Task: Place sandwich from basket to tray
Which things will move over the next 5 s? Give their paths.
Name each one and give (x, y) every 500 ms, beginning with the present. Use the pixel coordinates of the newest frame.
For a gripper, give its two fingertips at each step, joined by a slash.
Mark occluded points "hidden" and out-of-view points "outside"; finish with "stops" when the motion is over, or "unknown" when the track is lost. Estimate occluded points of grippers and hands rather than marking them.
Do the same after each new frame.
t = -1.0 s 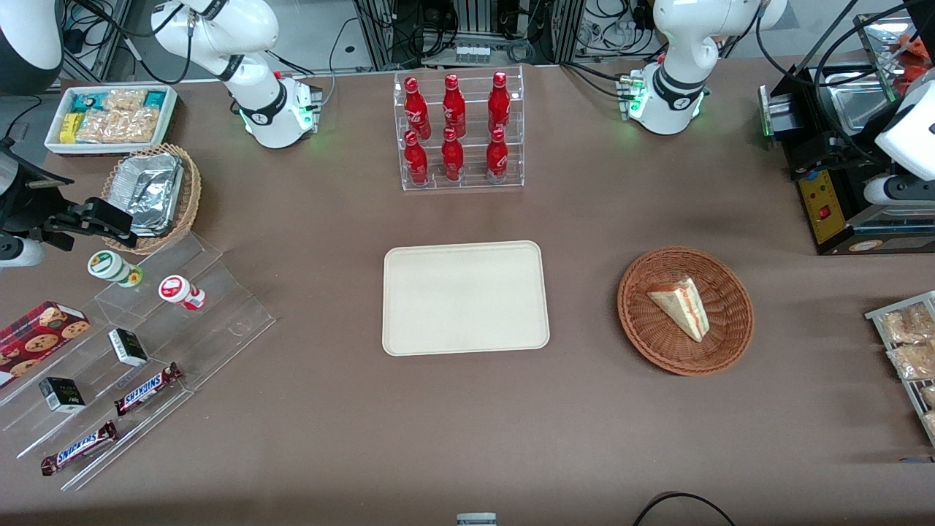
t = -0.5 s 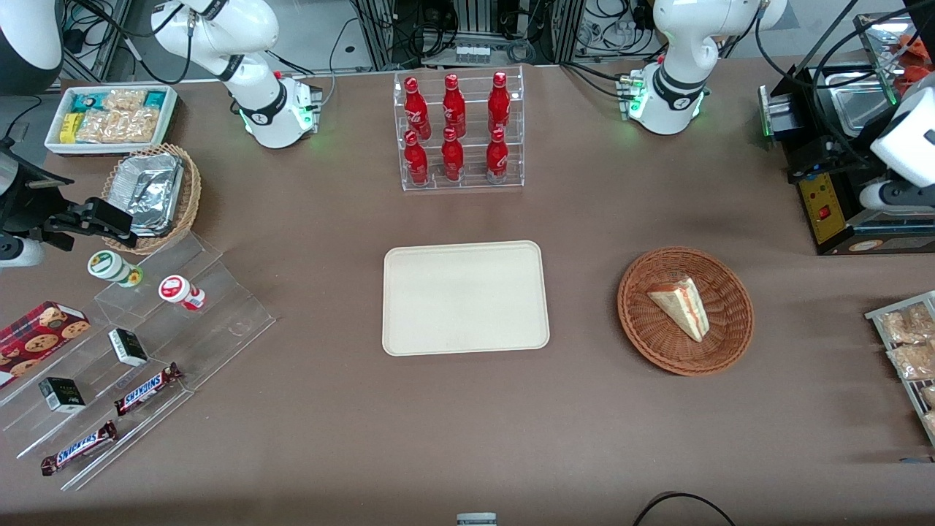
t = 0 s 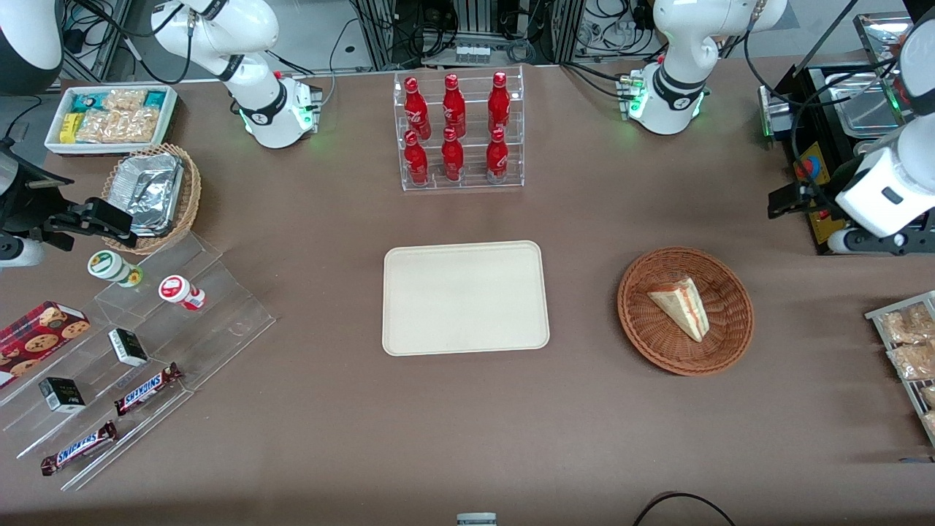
wrapped triangular sandwich: (681, 307) (681, 307) (681, 307) (681, 307) (681, 307) (681, 307) (681, 307) (681, 307) (683, 305) (664, 299) (597, 302)
gripper: (771, 214)/(829, 215) (751, 231)/(804, 233) (738, 247)/(788, 246) (705, 263)/(751, 256) (680, 283)/(719, 268) (674, 295)/(705, 271) (668, 298)/(699, 274) (666, 303)/(693, 282) (675, 292)/(685, 285) (667, 282)/(673, 278) (583, 275)/(590, 273)

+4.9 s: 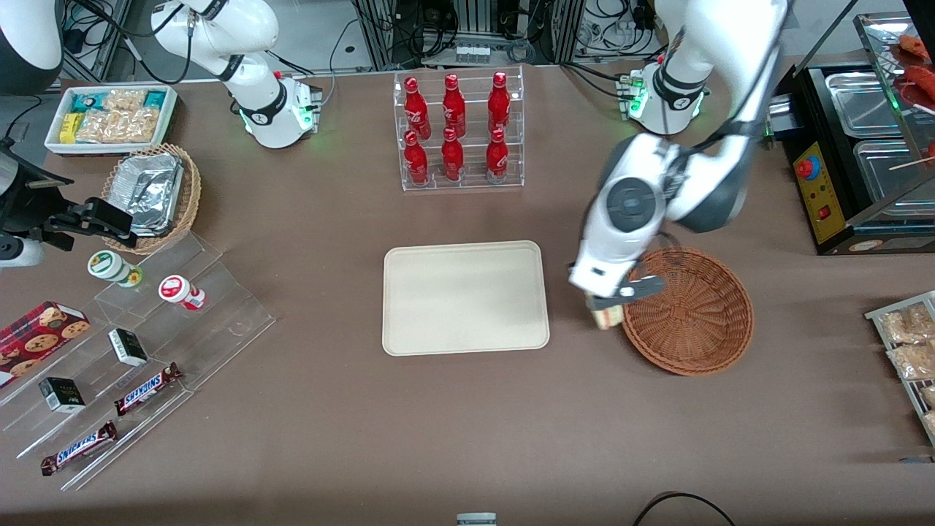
wrapped triangular sandwich: (605, 302) (530, 302) (486, 302) (470, 302) stops
gripper: (594, 275)/(601, 272) (522, 278)/(529, 277) (480, 280)/(487, 279) (465, 283)/(471, 282) (462, 283)/(470, 281) (444, 283)/(480, 276) (454, 275)/(499, 268) (506, 285)/(553, 278) (602, 283)/(653, 280) (681, 252)/(735, 255) (748, 216)/(805, 218)

